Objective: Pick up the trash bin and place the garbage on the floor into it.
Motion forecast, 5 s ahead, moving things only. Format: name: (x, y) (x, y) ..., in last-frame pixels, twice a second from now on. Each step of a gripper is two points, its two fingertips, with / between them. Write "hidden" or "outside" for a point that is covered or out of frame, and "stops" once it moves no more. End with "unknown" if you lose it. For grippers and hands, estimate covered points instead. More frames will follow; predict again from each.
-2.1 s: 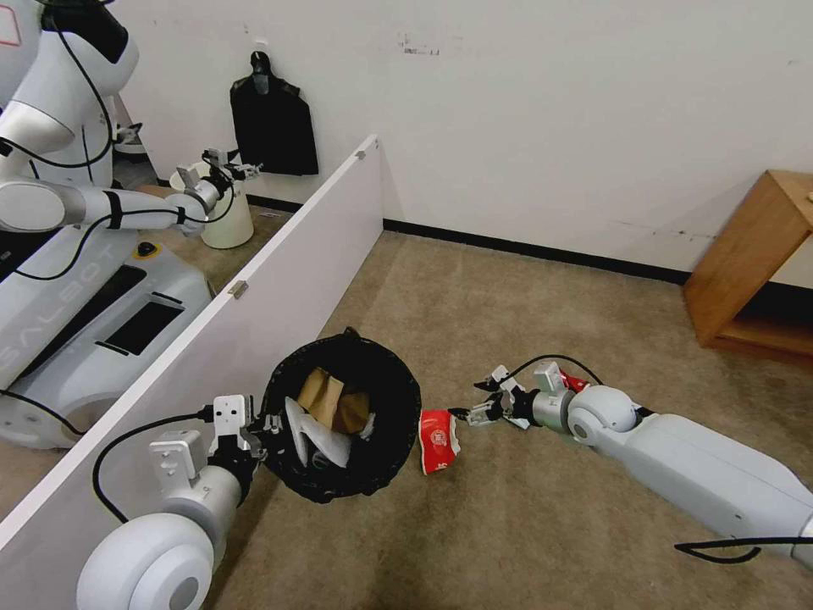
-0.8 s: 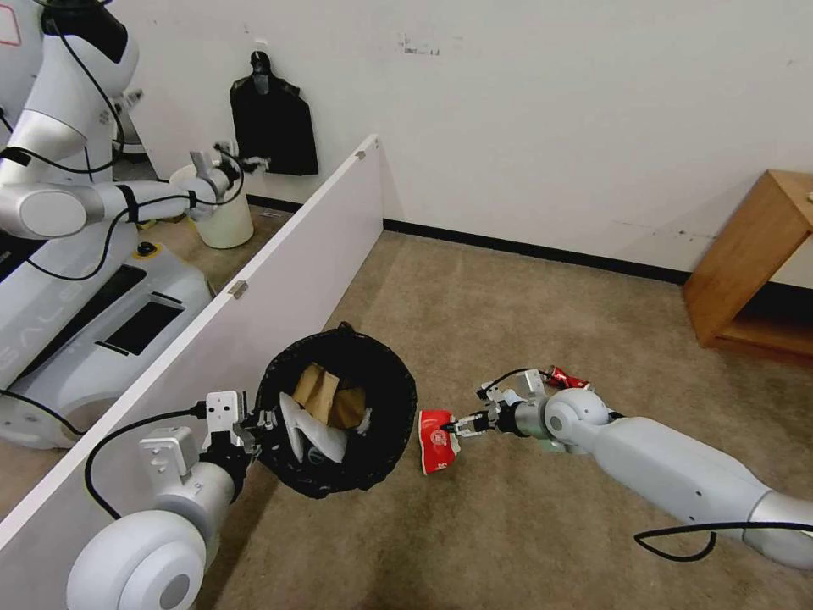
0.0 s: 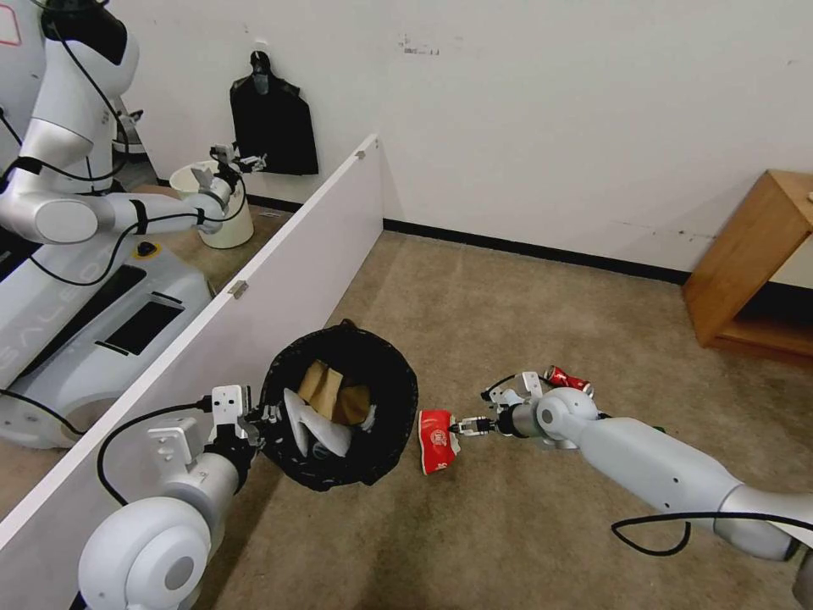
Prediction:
trash bin with black liner: (339, 407) (335, 404) (335, 404) (336, 406) (337, 407) (337, 408) (337, 409) (339, 408) (344, 412) (348, 414) (354, 419)
red paper bag: (438, 441) (438, 441) (438, 441) (438, 441) (438, 441) (438, 441) (433, 443) (437, 439) (451, 425) (479, 394) (495, 353)
robot's left gripper: (281, 395)/(281, 395) (278, 393)/(278, 393) (277, 393)/(277, 393) (278, 394)/(278, 394) (279, 396)/(279, 396) (279, 397)/(279, 397) (279, 398)/(279, 398) (280, 397)/(280, 397) (287, 401)/(287, 401) (287, 397)/(287, 397) (295, 406)/(296, 406)
robot's right gripper: (484, 424)/(451, 427) (479, 420)/(445, 421) (479, 423)/(444, 425) (475, 427)/(441, 429) (472, 427)/(438, 428) (460, 430)/(443, 430) (437, 434)/(437, 434) (441, 430)/(441, 430) (461, 414)/(461, 414) (473, 385)/(473, 385) (525, 350)/(525, 350)

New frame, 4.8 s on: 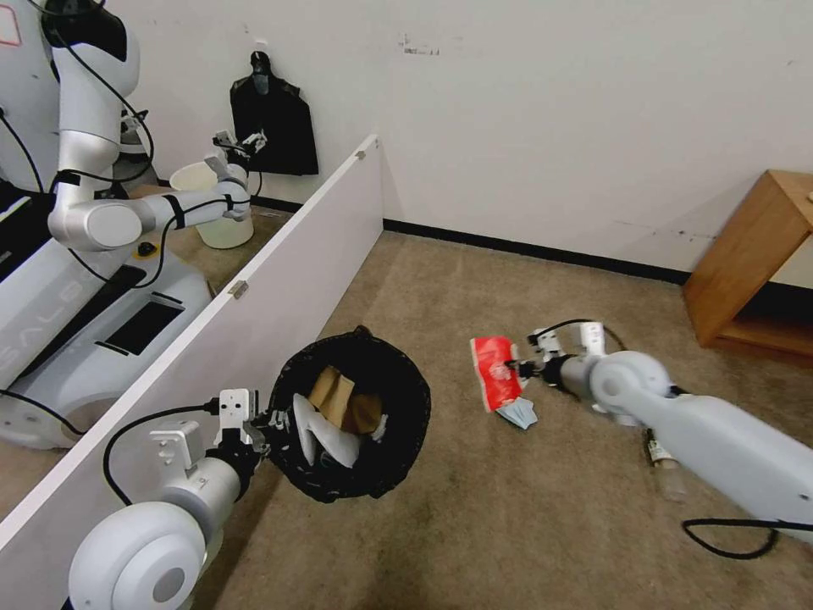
trash bin with black liner: (349, 416) (362, 424) (374, 433) (385, 439) (391, 438) (398, 437) (398, 437) stops
red paper bag: (497, 372) (492, 324) (488, 276) (477, 242) (444, 264) (412, 286) (399, 312) (387, 342) (386, 358) (382, 367) (383, 382)
robot's left gripper: (289, 399)/(289, 399) (299, 410)/(299, 410) (307, 414)/(308, 414) (331, 419)/(331, 419) (339, 413)/(339, 413) (342, 418)/(342, 418) (348, 424)/(348, 424) (346, 418)/(347, 418) (344, 417)/(344, 417) stops
robot's right gripper: (499, 366)/(499, 366) (538, 317)/(538, 317) (522, 264)/(522, 264) (494, 223)/(494, 223) (458, 235)/(458, 235) (435, 282)/(434, 282) (417, 305)/(417, 306) (408, 344)/(408, 344) (407, 355)/(407, 356) (401, 362)/(401, 363) (398, 381)/(398, 381)

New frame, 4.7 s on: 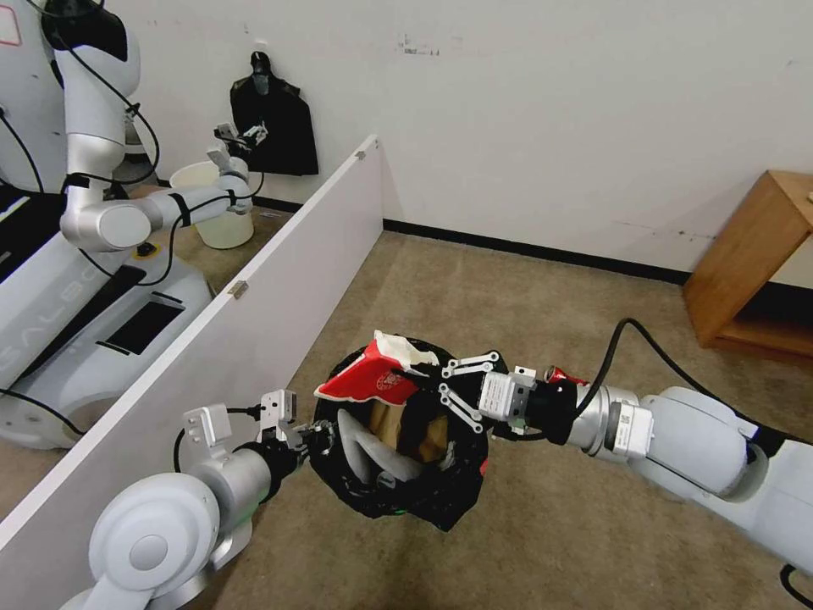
trash bin with black liner: (399, 431) (399, 430) (399, 430) (398, 428) (398, 428) (397, 428) (392, 428) (375, 420) (370, 412) stops
red paper bag: (380, 371) (384, 389) (389, 407) (408, 417) (426, 415) (425, 417) (416, 421) (398, 413) stops
robot's left gripper: (342, 420)/(343, 420) (340, 420)/(341, 420) (341, 419)/(341, 419) (343, 419)/(343, 418) (341, 416)/(341, 416) (341, 418)/(341, 417) (334, 416)/(334, 416) (315, 406)/(315, 406) (315, 396)/(315, 396) stops
robot's right gripper: (400, 370)/(400, 371) (400, 386)/(400, 386) (404, 400)/(404, 400) (409, 389)/(403, 416) (420, 365)/(404, 437) (419, 335)/(398, 420) (444, 300)/(414, 383) (521, 279)/(478, 346) (592, 295)/(537, 347) (633, 313)/(571, 353) (637, 315)/(575, 355)

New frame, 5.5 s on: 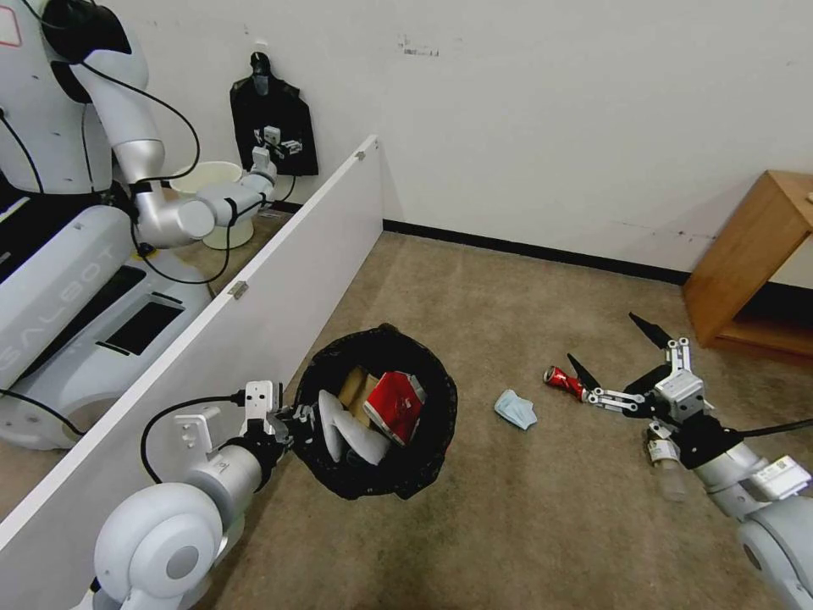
plastic bottle with green cap: (666, 463) (660, 459) (654, 456) (643, 448) (640, 446) (634, 443) (626, 438) (617, 433) (617, 433) (614, 468) (609, 509)

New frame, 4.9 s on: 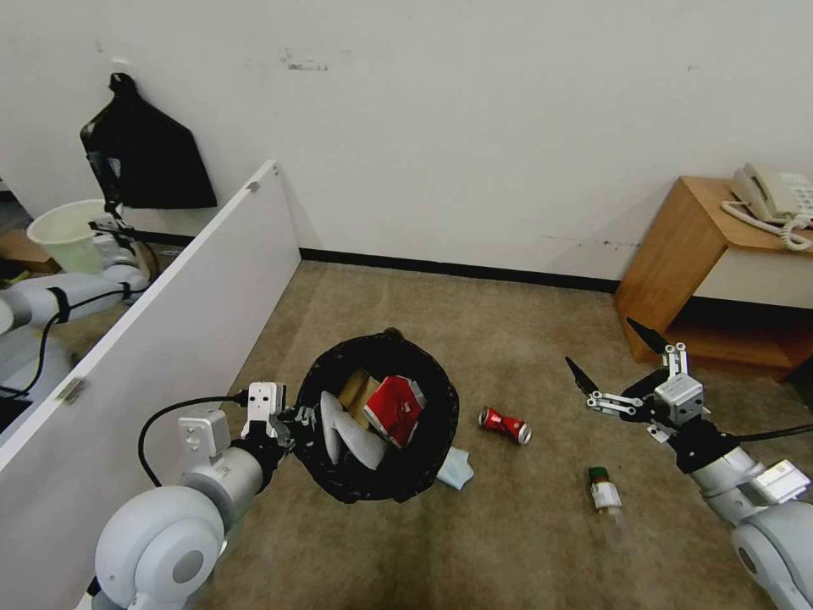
trash bin with black liner: (376, 417) (374, 415) (370, 412) (363, 407) stops
red paper bag: (395, 409) (393, 408) (388, 405) (381, 400) stops
robot's left gripper: (319, 397)/(320, 397) (319, 397)/(319, 397) (313, 394)/(313, 394) (305, 389)/(305, 389) stops
robot's right gripper: (632, 323)/(570, 362) (635, 327)/(573, 366) (662, 338)/(608, 370) (630, 365)/(586, 381) (640, 435)/(595, 436) (658, 474)/(610, 472) (654, 490)/(606, 481) (651, 500)/(604, 488) (656, 504)/(607, 492) (648, 506)/(601, 492) (621, 510)/(576, 497)

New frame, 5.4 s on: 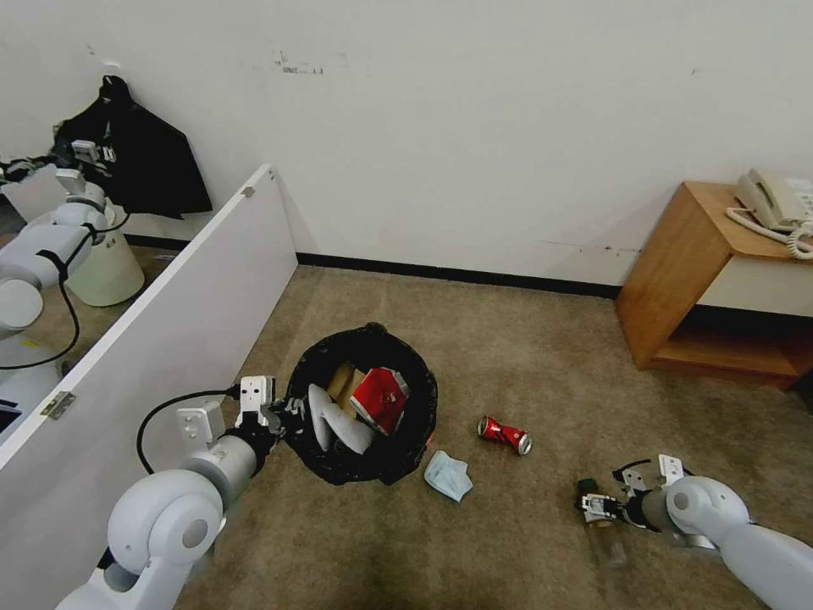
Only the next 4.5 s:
trash bin with black liner: (361, 405) (359, 403) (357, 401) (359, 403) (363, 408) (367, 412) (373, 419) (381, 427) (391, 431) (399, 433)
red paper bag: (380, 400) (378, 398) (378, 396) (380, 399) (383, 403) (388, 408) (395, 415) (404, 423) (415, 427) (424, 427)
plastic bottle with green cap: (601, 522) (599, 522) (597, 520) (609, 506) (627, 464) (584, 364) (548, 286) (514, 235) (469, 240) (398, 294)
robot's left gripper: (308, 390)/(308, 390) (307, 389)/(307, 389) (306, 386)/(306, 386) (308, 389)/(308, 389) (309, 395)/(309, 395) (308, 395)/(308, 395) (319, 403)/(319, 403) (330, 409)/(330, 409) (341, 411)/(342, 411) (347, 411)/(347, 411)
robot's right gripper: (622, 517)/(577, 503) (615, 517)/(575, 505) (596, 510)/(579, 506) (612, 502)/(598, 499) (630, 451)/(616, 449) (597, 358)/(583, 358) (543, 267)/(529, 269) (518, 210)/(502, 216) (460, 229)/(444, 239) (394, 279)/(380, 295)

